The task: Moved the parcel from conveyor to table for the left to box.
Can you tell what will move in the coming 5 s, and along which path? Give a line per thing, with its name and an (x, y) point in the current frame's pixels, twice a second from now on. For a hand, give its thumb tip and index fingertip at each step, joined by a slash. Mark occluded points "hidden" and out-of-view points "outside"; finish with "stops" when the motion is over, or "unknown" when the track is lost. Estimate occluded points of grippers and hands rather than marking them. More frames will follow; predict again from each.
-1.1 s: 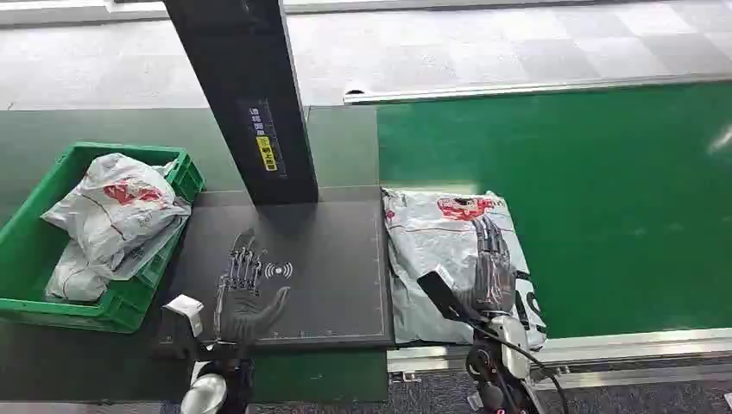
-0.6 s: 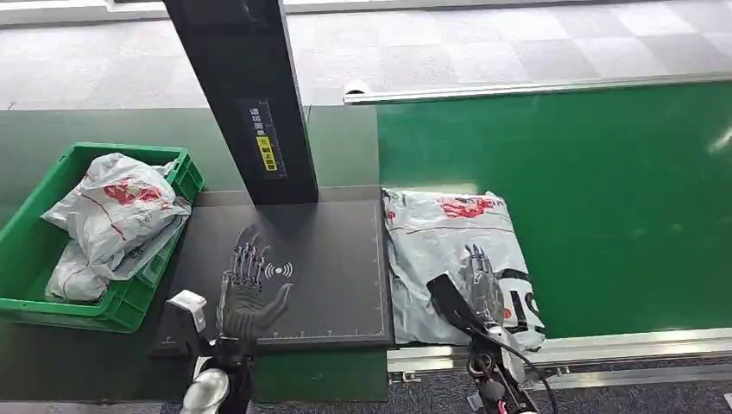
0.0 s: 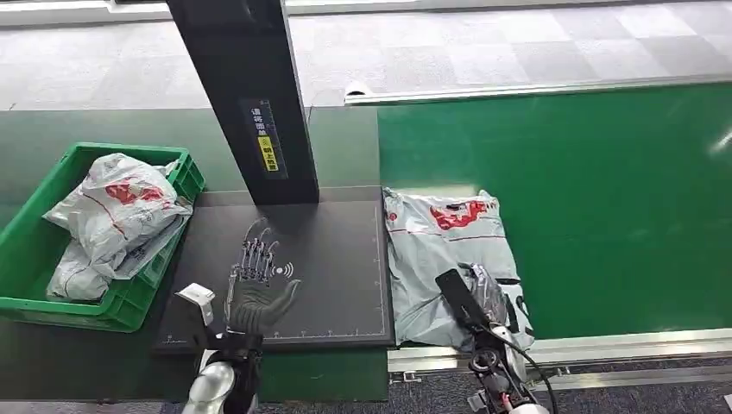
white plastic parcel with red and black print: (454, 269) (450, 269) (430, 234) (410, 199) (353, 204) (303, 219) (298, 260) (303, 288) (304, 288) (307, 278) (268, 258)
left robot hand: (299, 280)/(265, 220) (300, 280)/(267, 220) (262, 266)/(213, 203) (224, 252)/(159, 186) (198, 246)/(130, 182) (186, 245)/(115, 183) (211, 240)/(149, 172) (257, 251)/(215, 175) (318, 286)/(311, 205) (318, 282)/(316, 217) (266, 260)/(264, 206)
right robot hand: (452, 280)/(461, 265) (457, 281)/(467, 270) (456, 245)/(464, 232) (454, 210)/(460, 194) (388, 215)/(391, 189) (315, 236)/(315, 196) (314, 223)/(315, 180) (371, 206)/(372, 155) (487, 196)/(487, 128) (519, 226)/(502, 136) (533, 239)/(520, 148)

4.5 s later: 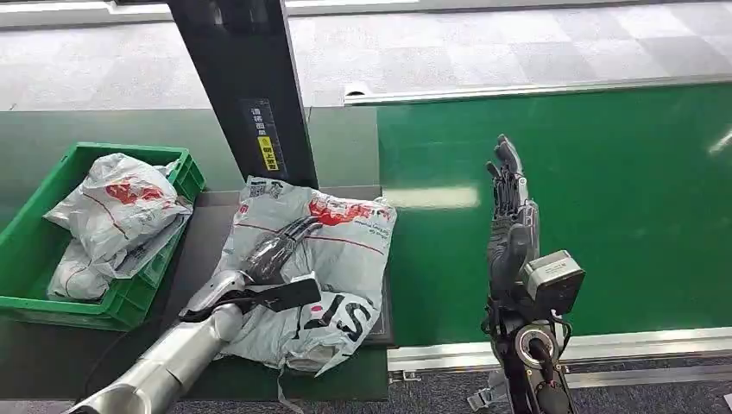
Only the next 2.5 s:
white plastic parcel with red and black print: (307, 278) (268, 258) (230, 238) (192, 217) (135, 194) (78, 172)
left robot hand: (318, 282)/(316, 217) (266, 260)/(264, 206) (214, 237)/(213, 194) (161, 215)/(161, 183) (105, 184)/(97, 154) (48, 152)/(32, 126)
right robot hand: (519, 226)/(502, 136) (533, 239)/(520, 148) (547, 251)/(539, 160) (560, 263)/(557, 173) (556, 260)/(551, 169) (552, 256)/(546, 166)

